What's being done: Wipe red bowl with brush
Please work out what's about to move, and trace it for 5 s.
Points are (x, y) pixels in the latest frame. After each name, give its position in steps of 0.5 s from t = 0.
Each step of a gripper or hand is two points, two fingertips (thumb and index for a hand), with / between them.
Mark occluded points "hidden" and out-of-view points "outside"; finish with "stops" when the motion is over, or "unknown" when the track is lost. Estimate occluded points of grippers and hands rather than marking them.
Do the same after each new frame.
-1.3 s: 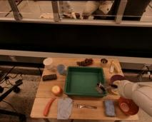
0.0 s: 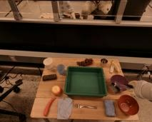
dish brush with black handle: (120, 87) (126, 91) (132, 95) (137, 100) (138, 102) (139, 103) (137, 101) (134, 100) (133, 100) (132, 101) (132, 102)
right robot hand: (128, 90)/(129, 84) outside outside outside outside outside outside (145, 101)/(146, 96) (145, 102)/(146, 96) (144, 103)/(145, 97) (143, 103)/(144, 98)
robot's right gripper: (129, 85)/(130, 83) (130, 85)/(130, 83) (141, 91)/(142, 89) (148, 98)/(148, 96) (150, 101)/(150, 99) (151, 101)/(151, 99) (149, 100)/(149, 98) (145, 98)/(146, 96) (142, 97)/(143, 95) (141, 97)/(141, 95) (142, 99)/(142, 97)

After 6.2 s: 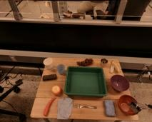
dish brush with black handle: (140, 107) (140, 103) (135, 100) (131, 100) (130, 102) (132, 106) (137, 107) (141, 107) (143, 106) (138, 101) (133, 97)
red bowl: (128, 105) (128, 105) (128, 105) (128, 105) (128, 105) (128, 105) (128, 105) (128, 105) (128, 104) (124, 102) (119, 100)
right robot hand: outside outside (147, 102)/(148, 97) (143, 103)/(144, 97) (142, 105)/(143, 99) (145, 109)/(147, 103) outside outside outside outside (146, 99)/(147, 94)
robot's right gripper: (151, 106)/(151, 104) outside (146, 99)/(147, 97) (142, 97)/(142, 95) (139, 99)/(139, 97) (143, 104)/(143, 102) (149, 109)/(149, 107) outside outside (151, 100)/(151, 98) (145, 95)/(145, 93)

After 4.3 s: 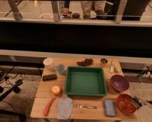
dish brush with black handle: (141, 103) (134, 98) (132, 95) (128, 95) (124, 96) (123, 98) (122, 99) (124, 102) (127, 102) (127, 99) (124, 96)
red bowl: (127, 104) (119, 100) stops
right robot hand: outside (146, 101)/(148, 95) (144, 97)/(146, 92) (138, 97)/(140, 92) (134, 98)/(136, 92) (133, 100)/(134, 93) (132, 101)/(133, 95) (135, 104)/(137, 98) (139, 104)/(140, 98) (138, 101)/(140, 96) (135, 99)/(135, 93)
robot's right gripper: outside (146, 97)/(146, 95) (144, 94)/(144, 92) (140, 92)/(140, 91) (134, 93)/(134, 91) (130, 93)/(130, 91) (131, 96)/(131, 94) (133, 100)/(133, 98) (139, 101)/(139, 99) (139, 98)/(139, 96) (134, 94)/(134, 92)

